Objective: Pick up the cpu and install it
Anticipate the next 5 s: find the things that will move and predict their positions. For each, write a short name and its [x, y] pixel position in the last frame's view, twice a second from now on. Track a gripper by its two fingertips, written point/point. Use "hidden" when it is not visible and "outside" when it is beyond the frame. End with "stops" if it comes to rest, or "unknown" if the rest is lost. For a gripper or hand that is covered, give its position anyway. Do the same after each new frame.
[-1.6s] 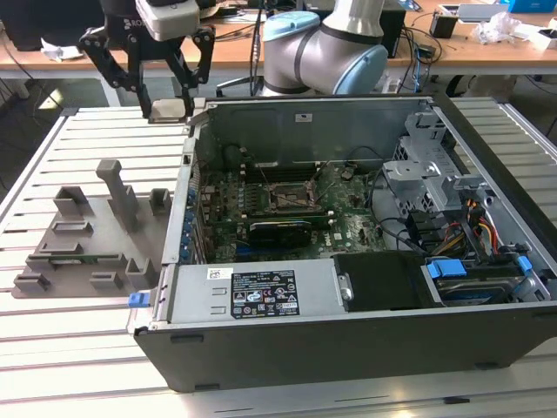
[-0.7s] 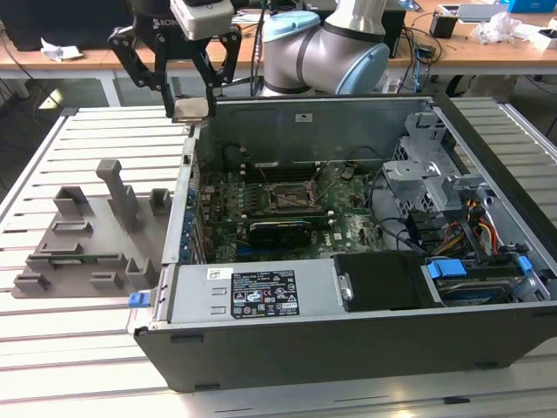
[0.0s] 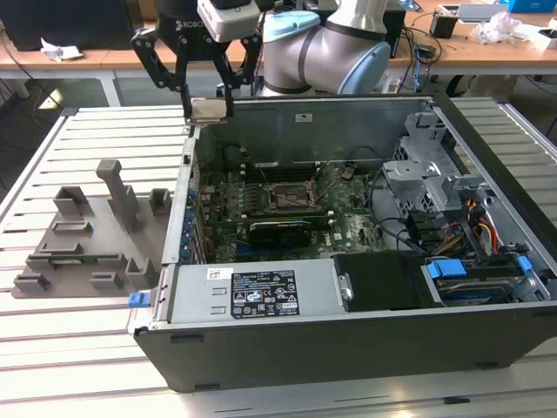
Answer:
square silver CPU: [209, 111] [218, 112] [226, 113] [232, 114] [239, 115] [246, 116] [253, 117] [259, 117] [265, 118] [270, 119] [273, 122]
gripper: [229, 123]/[194, 123] [238, 124]/[204, 125] [245, 125]/[211, 126] [252, 126]/[218, 127] [258, 127]/[225, 128] [264, 127]/[230, 128] [269, 128]/[236, 129] [275, 129]/[242, 130] [282, 130]/[249, 131] [287, 130]/[254, 131] [291, 131]/[257, 132]

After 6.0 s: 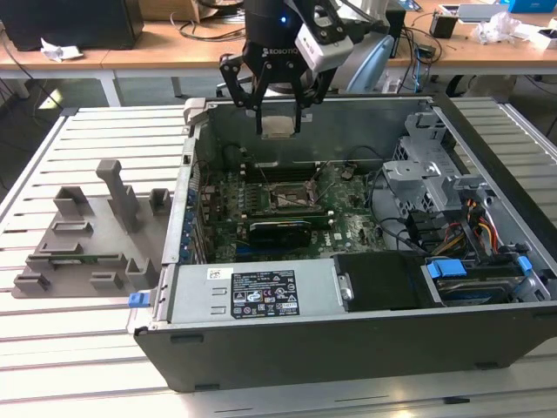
square silver CPU: [278, 127] [282, 128] [285, 129] [287, 131] [289, 134] [290, 136] [292, 138] [293, 141] [294, 144] [295, 147] [295, 149]
gripper: [293, 138]/[261, 138] [296, 137]/[265, 138] [299, 138]/[269, 139] [302, 140]/[271, 141] [303, 143]/[274, 144] [305, 145]/[275, 146] [306, 148]/[277, 148] [307, 150]/[278, 150] [308, 153]/[279, 154] [308, 156]/[280, 157] [308, 159]/[280, 160]

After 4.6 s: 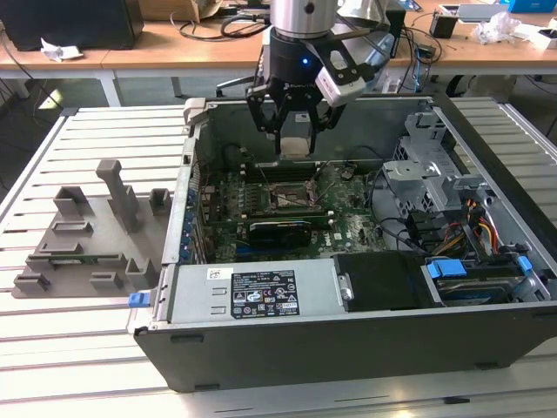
square silver CPU: [295, 148] [295, 149] [294, 151] [294, 152] [293, 154] [293, 155] [293, 157] [293, 159] stops
gripper: [308, 157]/[280, 157] [308, 160]/[280, 161] [307, 159]/[280, 159] [307, 159]/[280, 159] [307, 160]/[280, 161] [307, 162]/[280, 163] [307, 164]/[280, 165] [307, 166]/[280, 166] stops

